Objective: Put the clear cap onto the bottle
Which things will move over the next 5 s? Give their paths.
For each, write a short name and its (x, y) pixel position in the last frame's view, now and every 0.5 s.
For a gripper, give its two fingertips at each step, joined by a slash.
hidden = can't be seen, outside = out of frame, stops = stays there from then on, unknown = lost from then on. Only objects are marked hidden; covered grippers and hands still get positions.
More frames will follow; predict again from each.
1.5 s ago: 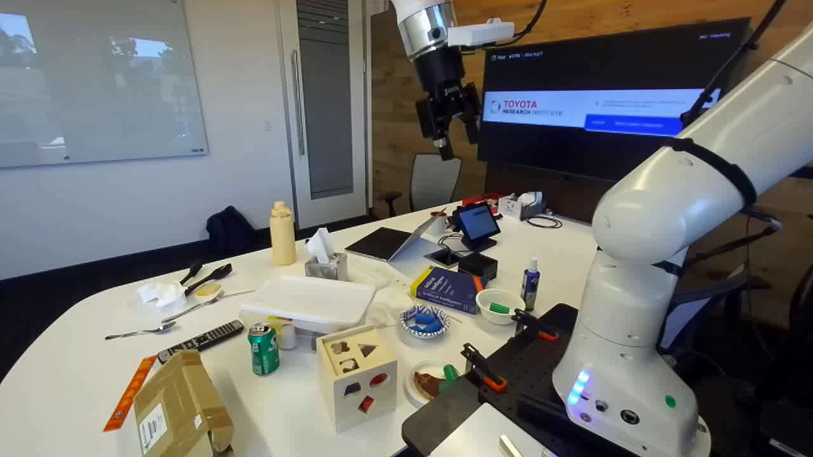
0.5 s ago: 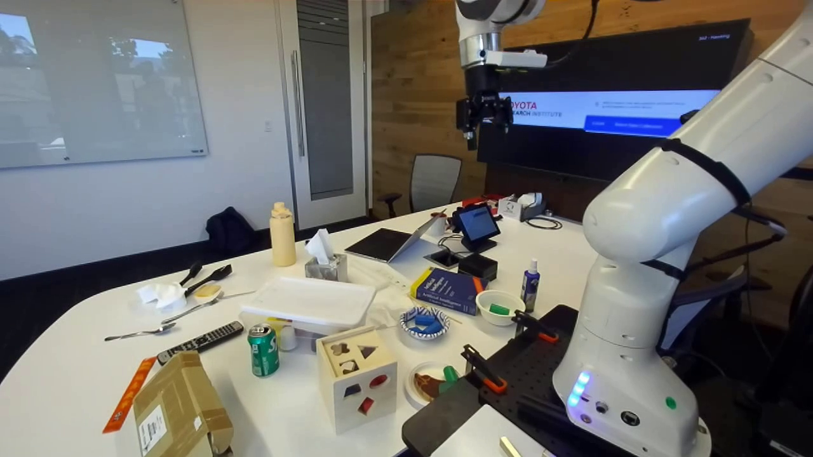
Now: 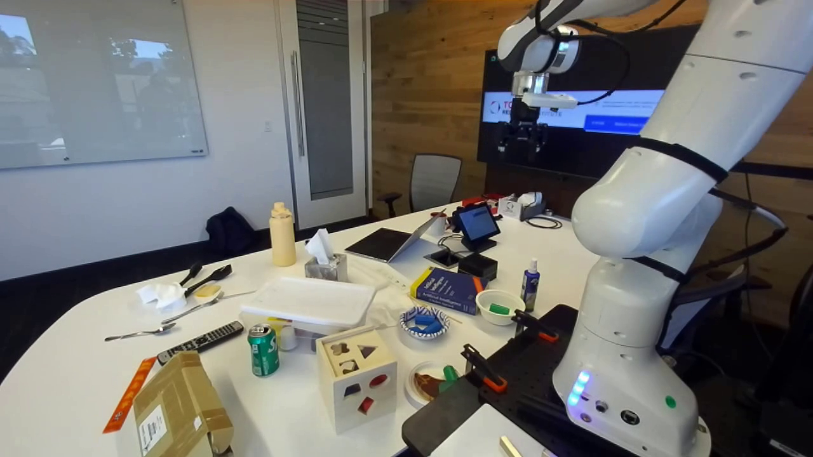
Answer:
gripper: (529, 159)/(503, 159) (544, 183)/(520, 185) (559, 208)/(535, 211) (570, 226)/(545, 227) (569, 228)/(544, 229) (563, 255)/(538, 255) (563, 273)/(537, 274) (562, 282)/(537, 283) (553, 283)/(528, 284) (544, 287)/(526, 288) (541, 290)/(535, 291)

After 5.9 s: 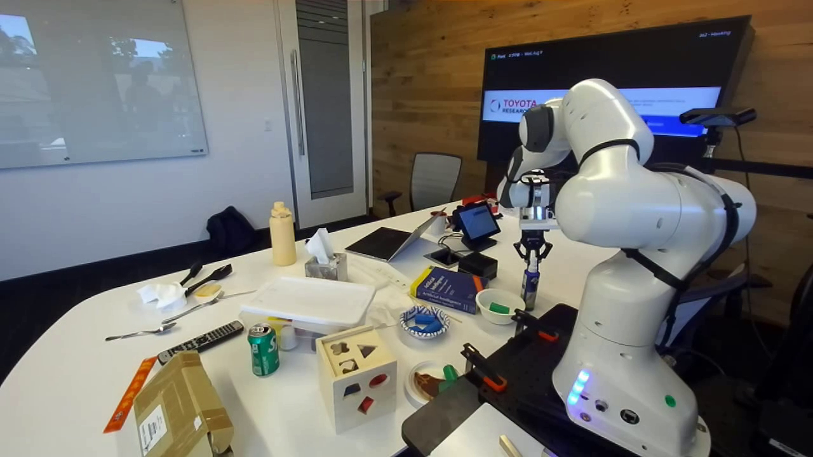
gripper: (537, 269)/(530, 269) (543, 257)/(536, 257) (547, 257)/(540, 257) (548, 252)/(540, 252) (545, 251)/(537, 251) (537, 249)/(529, 248) (540, 251)/(532, 251) (540, 253)/(533, 253) stops

